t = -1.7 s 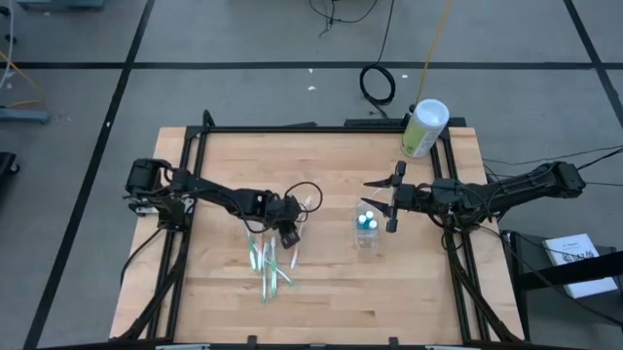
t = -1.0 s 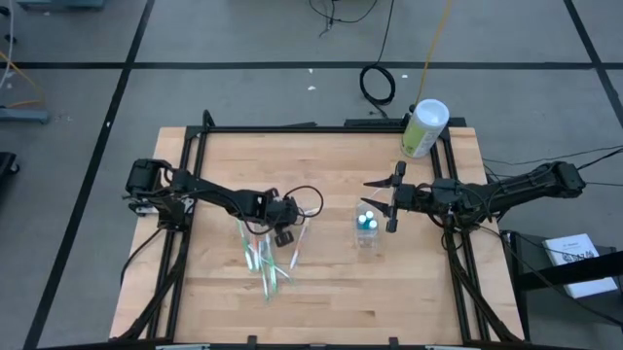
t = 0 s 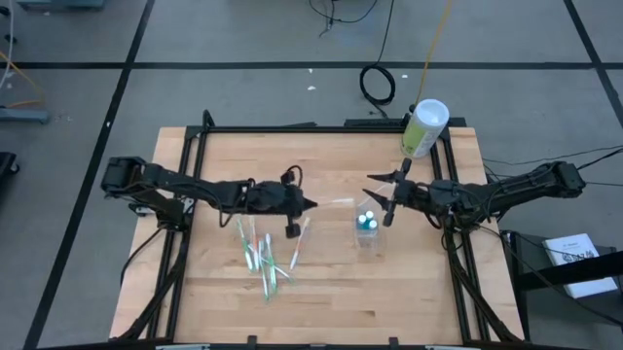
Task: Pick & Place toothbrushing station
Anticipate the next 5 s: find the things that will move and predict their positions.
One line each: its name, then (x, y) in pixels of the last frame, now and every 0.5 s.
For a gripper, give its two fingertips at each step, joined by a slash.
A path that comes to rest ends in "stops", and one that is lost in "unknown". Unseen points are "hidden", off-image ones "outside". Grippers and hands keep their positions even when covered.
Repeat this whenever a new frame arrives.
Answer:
orange and white toothbrush: (326, 203) (329, 198) (333, 193) (334, 192) (335, 192) (335, 192) (336, 192) (336, 192) (342, 185) (359, 183) (366, 187)
robot's left gripper: (317, 204)/(317, 204) (327, 199)/(327, 200) (329, 192)/(329, 192) (328, 191)/(328, 191) (327, 191)/(327, 191) (327, 191)/(327, 191) (327, 191)/(327, 191) (326, 188)/(327, 193) (320, 186)/(321, 207) stops
robot's right gripper: (363, 187)/(368, 176) (369, 181)/(374, 171) (362, 190)/(367, 177) (353, 197)/(357, 180) (353, 195)/(356, 181) (353, 193)/(355, 184) (353, 191)/(354, 187) (353, 191)/(354, 187) (356, 184)/(358, 181) (369, 180)/(370, 177) (379, 180)/(380, 177)

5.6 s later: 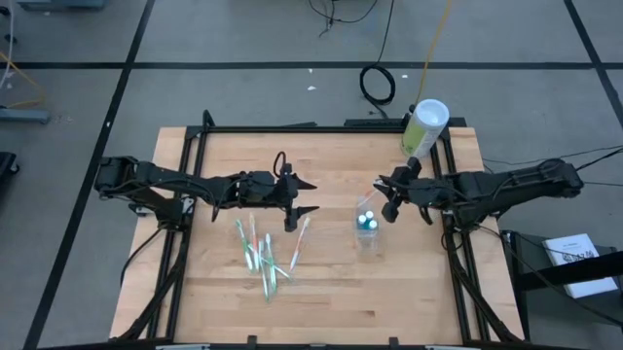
robot's left gripper: (317, 187)/(319, 206) (316, 188)/(319, 206) (316, 188)/(319, 206) (316, 188)/(319, 206) (316, 188)/(319, 206) (313, 192)/(316, 210) (278, 213)/(285, 227) (247, 222)/(262, 229) (242, 227)/(258, 230) (255, 222)/(270, 227) (265, 221)/(270, 223)
robot's right gripper: (375, 184)/(377, 181) (371, 184)/(372, 181) (366, 187)/(368, 184) (367, 187)/(369, 184) (370, 180)/(378, 170) (374, 172)/(382, 161) (367, 188)/(373, 175) stops

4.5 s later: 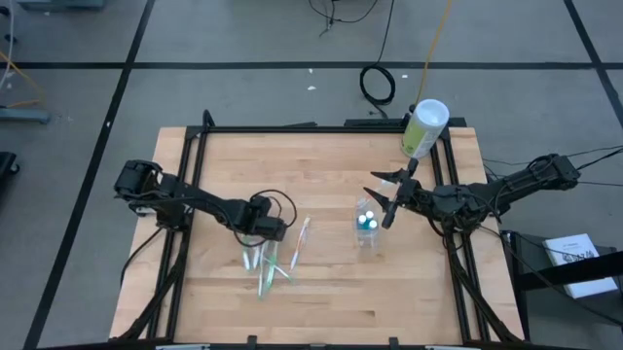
orange and white toothbrush: (259, 241) (263, 239) (277, 212) (288, 203) (291, 209) (290, 210) (292, 207) (300, 193) (317, 186) (328, 190) (330, 198)
robot's left gripper: (255, 222)/(270, 227) (265, 221)/(270, 223) (290, 202)/(292, 203) (297, 185)/(302, 192) (273, 202)/(281, 213) (275, 212)/(281, 222) (276, 215)/(279, 221) (283, 211)/(283, 212) (312, 194)/(312, 195) (323, 195)/(323, 196) (324, 205)/(324, 205)
robot's right gripper: (365, 186)/(371, 174) (365, 187)/(371, 174) (365, 187)/(371, 174) (365, 187)/(371, 174) (365, 187)/(371, 175) (365, 187)/(371, 175) (365, 188)/(371, 175) (365, 188)/(371, 175) (369, 184)/(376, 172) (359, 189)/(365, 176) (347, 191)/(354, 174)

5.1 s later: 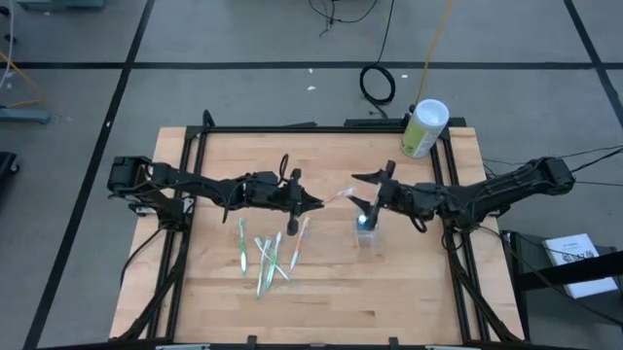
orange and white toothbrush: (330, 199) (330, 199) (330, 199) (330, 199) (330, 199) (333, 197) (350, 192) (374, 192) (370, 196) (368, 200) (368, 201)
robot's right gripper: (346, 194)/(352, 177) (343, 203)/(347, 186) (341, 200)/(344, 187) (341, 197)/(343, 188) (342, 196)/(343, 190) (342, 195)/(343, 191) (358, 184)/(359, 180) (378, 183)/(379, 181) (373, 183)/(374, 181) (370, 188)/(371, 186) (370, 190)/(372, 187)

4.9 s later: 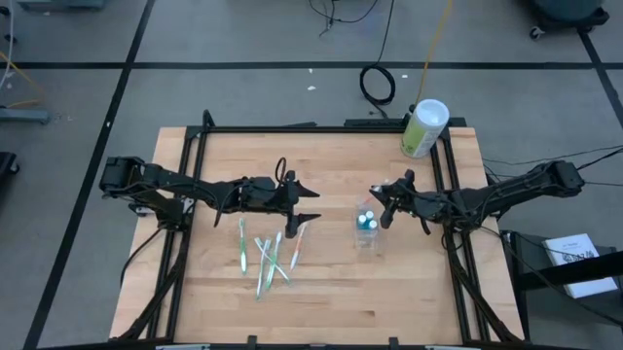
orange and white toothbrush: (300, 243) (300, 243) (300, 243) (300, 243) (300, 243) (299, 242) (292, 235) (283, 223) (275, 213) stops
green and white toothbrush: (274, 261) (274, 261) (274, 261) (274, 261) (274, 261) (274, 261) (271, 261) (267, 262) (264, 262) stops
robot's left gripper: (319, 196)/(321, 215) (319, 196)/(321, 215) (318, 197)/(320, 216) (292, 226)/(296, 243) (289, 243)/(297, 256) (288, 242)/(298, 255) (271, 221)/(277, 238) (266, 205)/(276, 218) (282, 233)/(291, 247) (263, 233)/(273, 246) (251, 212)/(261, 226)
robot's right gripper: (370, 190)/(372, 187) (369, 188)/(372, 183) (372, 186)/(377, 175) (379, 184)/(382, 171) (377, 185)/(381, 172) stops

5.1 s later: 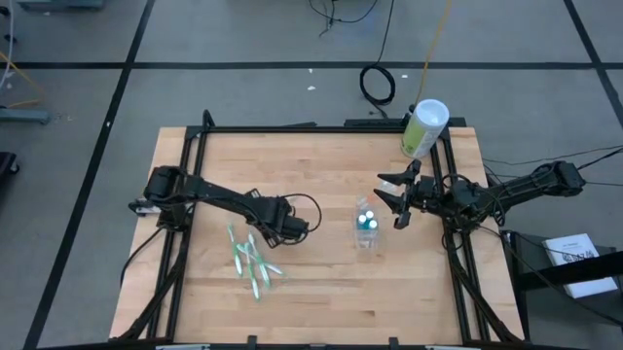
orange and white toothbrush: (271, 213) (272, 212) (273, 211) (274, 214) (291, 202) (313, 205) (332, 208) (340, 207) stops
robot's left gripper: (253, 208)/(262, 223) (253, 208)/(260, 223) (253, 214)/(260, 227) (261, 221)/(263, 223) (275, 213)/(275, 214) (305, 207)/(305, 208) (330, 210)/(330, 212) stops
robot's right gripper: (374, 188)/(378, 176) (374, 189)/(377, 177) (373, 190)/(377, 177) (373, 189)/(377, 177) (373, 190)/(376, 178) (373, 190)/(377, 177) (371, 201)/(373, 187) (361, 205)/(364, 187) (358, 208)/(360, 188) (353, 209)/(356, 189) (352, 207)/(355, 188)

